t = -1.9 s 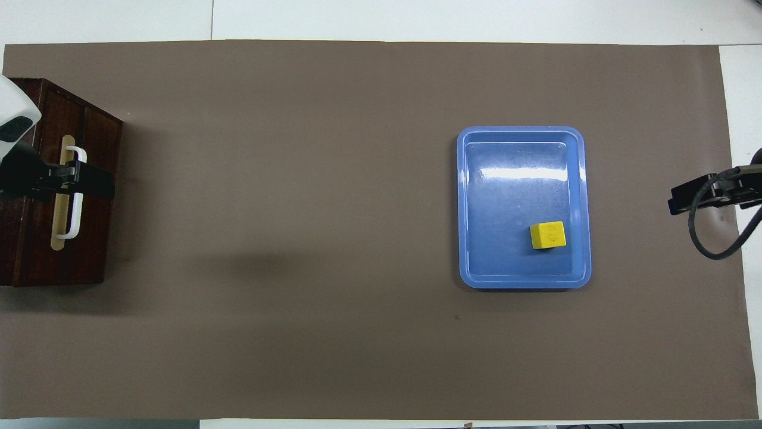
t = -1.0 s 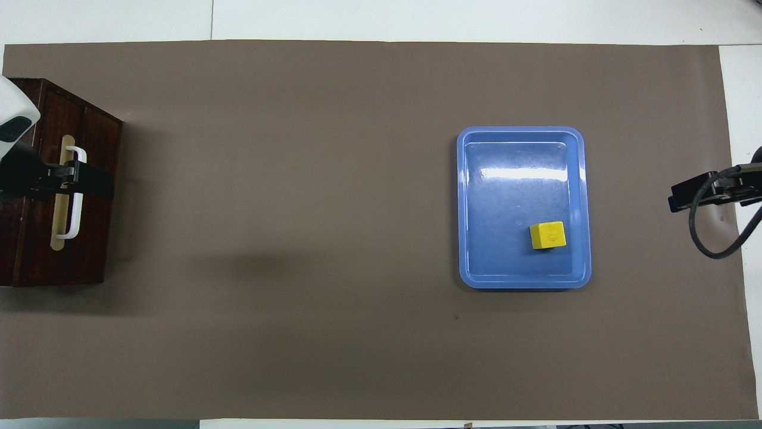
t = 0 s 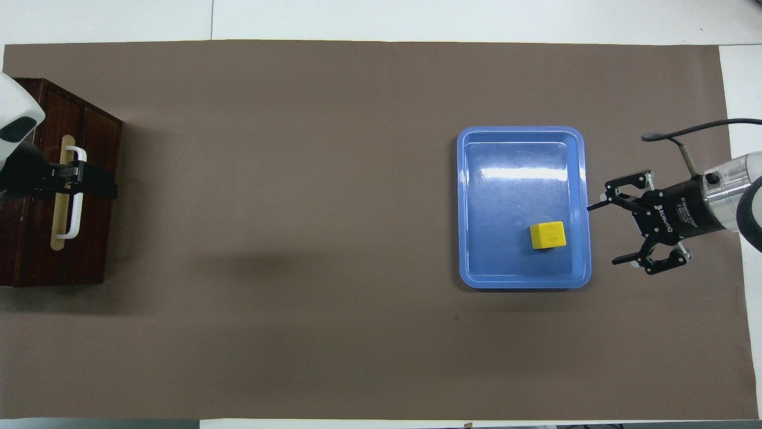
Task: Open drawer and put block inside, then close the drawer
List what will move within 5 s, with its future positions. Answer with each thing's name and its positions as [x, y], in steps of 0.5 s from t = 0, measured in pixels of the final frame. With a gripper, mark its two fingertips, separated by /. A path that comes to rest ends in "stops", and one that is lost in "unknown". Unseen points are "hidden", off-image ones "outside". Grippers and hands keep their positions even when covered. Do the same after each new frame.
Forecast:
yellow block: [548, 235] [548, 235] [548, 235] [548, 235] [548, 235] [548, 235] [548, 235] [548, 235] [546, 225] [523, 196] [412, 185]
wooden drawer with white handle: [21, 186] [21, 186] [21, 186] [21, 186] [21, 186] [28, 186] [53, 186] [83, 187] stops
robot's left gripper: [108, 188]/[46, 190] [109, 180]/[45, 169] [126, 178]/[69, 164] [118, 183]/[61, 175] [123, 190]/[67, 182] [128, 191]/[74, 182] [163, 190]/[111, 180] [200, 197]/[150, 185] [201, 197]/[150, 185] [202, 176]/[144, 173] [203, 143]/[158, 182]
robot's right gripper: [607, 260]/[586, 211] [579, 257]/[569, 210] [571, 260]/[561, 216] [564, 253]/[557, 211] [559, 253]/[551, 211] [554, 252]/[545, 210] [555, 252]/[547, 210] [552, 246]/[545, 215] [550, 240]/[545, 215] [525, 204]/[518, 176] [414, 200]/[408, 168]

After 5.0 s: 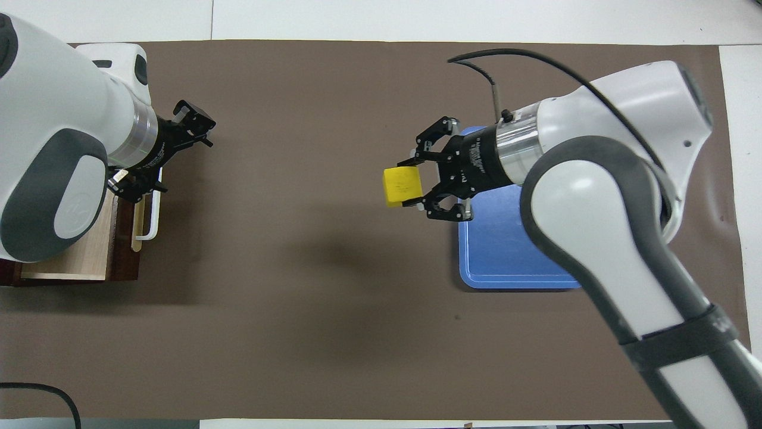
yellow block: [402, 185] [328, 214] [316, 210] [310, 205] [311, 202] [313, 199] stops
robot's left gripper: [202, 142]/[160, 184] [206, 130]/[191, 187] [255, 144]/[251, 202] [275, 154]/[273, 211] [288, 161]/[288, 218] [294, 169]/[294, 218] [299, 179]/[299, 216] stops
robot's right gripper: [405, 201]/[400, 168] [329, 232]/[323, 198] [317, 224]/[316, 189] [312, 222]/[312, 188] [315, 219]/[314, 185] [315, 217]/[315, 183] stops

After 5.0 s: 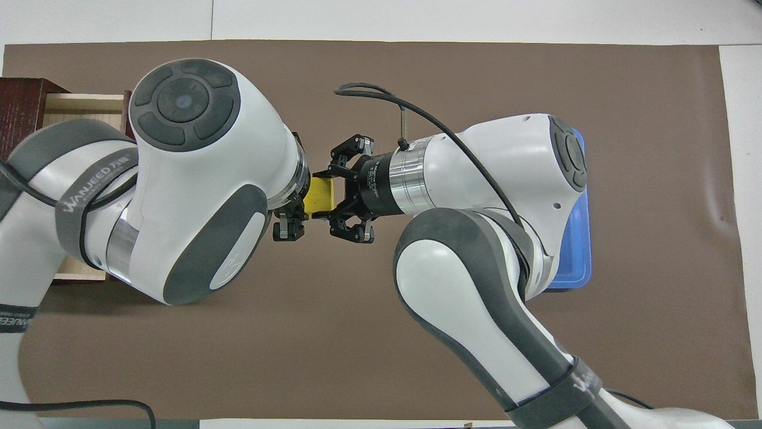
yellow block: [317, 195] [314, 195] [281, 182] [152, 159] [65, 160] [54, 167] [73, 176] [91, 188] [95, 194] stops
robot's left gripper: [299, 181]/[299, 214] [300, 181]/[299, 213] [262, 165]/[258, 197] [143, 140]/[136, 171] [36, 146]/[27, 177] [69, 162]/[61, 191] [69, 165]/[65, 194] [82, 176]/[79, 204] [87, 183]/[83, 210] [84, 171]/[78, 217] [109, 145]/[101, 200]
robot's right gripper: [316, 219]/[316, 176] [317, 228]/[317, 168] [344, 213]/[345, 154] [465, 167]/[465, 107] [592, 191]/[558, 143] [684, 206]/[621, 190] [734, 198]/[666, 205] stops

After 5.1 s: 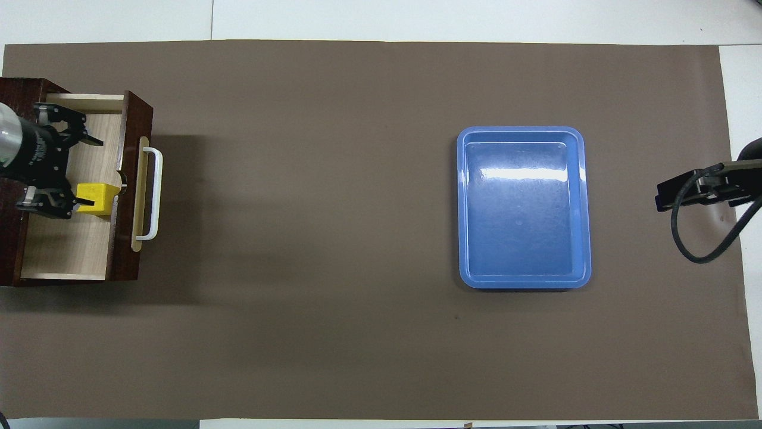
yellow block: [96, 199] [96, 199] [93, 199] [77, 200] hidden hidden hidden hidden hidden hidden hidden
wooden drawer with white handle: [88, 187] [88, 187] [86, 187] [59, 187] [27, 186] stops
robot's left gripper: [130, 148]/[121, 202] [154, 158]/[145, 208] [134, 163]/[122, 210] [100, 161]/[88, 209] [57, 161]/[44, 210] [52, 162]/[39, 211] [33, 136]/[20, 190] [71, 133]/[38, 182] [99, 148]/[49, 180] [100, 167]/[40, 183] [106, 178]/[44, 190]

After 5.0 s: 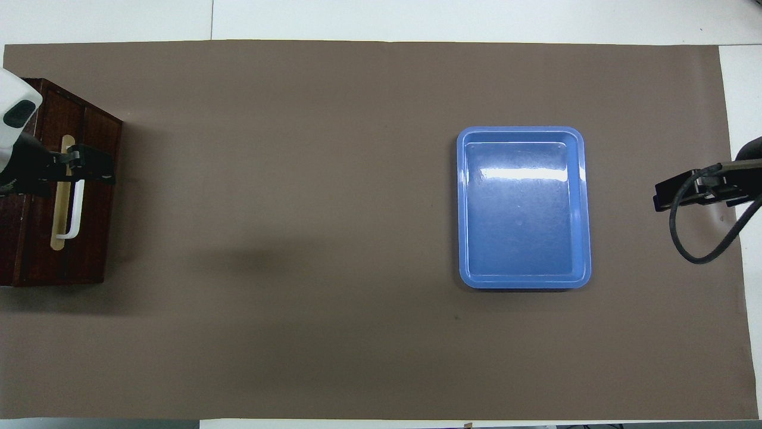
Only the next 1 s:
robot's left gripper: [105, 176]/[43, 189] [109, 189]/[44, 192] [114, 190]/[52, 193]

